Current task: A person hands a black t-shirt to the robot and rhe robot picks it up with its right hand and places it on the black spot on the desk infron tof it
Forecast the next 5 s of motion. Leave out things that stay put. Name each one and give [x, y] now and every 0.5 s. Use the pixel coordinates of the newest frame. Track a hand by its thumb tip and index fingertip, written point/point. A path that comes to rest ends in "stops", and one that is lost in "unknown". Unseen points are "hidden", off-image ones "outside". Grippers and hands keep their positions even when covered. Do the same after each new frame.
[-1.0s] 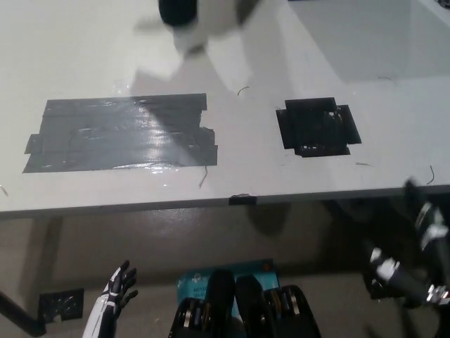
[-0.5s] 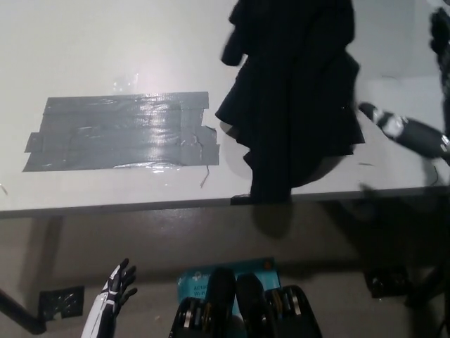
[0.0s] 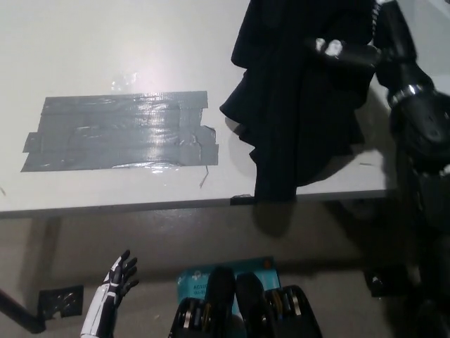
black t-shirt: [297, 81] [288, 60] [281, 48] [330, 11] [341, 25] [321, 89] [313, 113] [320, 110] [305, 136] stops
left robot hand: [138, 282]/[129, 251] [140, 283]/[129, 251] [141, 284]/[130, 251] [144, 289]/[131, 254] [141, 276]/[133, 244] [143, 276]/[134, 243] [143, 278]/[134, 244] [144, 274]/[134, 239] [145, 271]/[134, 234] [146, 267]/[139, 233] [153, 265]/[146, 231]
right robot hand: [307, 44]/[360, 1] [271, 4]/[309, 0] outside outside outside [316, 86]/[322, 25] [314, 120]/[302, 66] [330, 117]/[309, 65] [372, 40]/[378, 1] [404, 80]/[449, 35] [364, 261]/[396, 149]

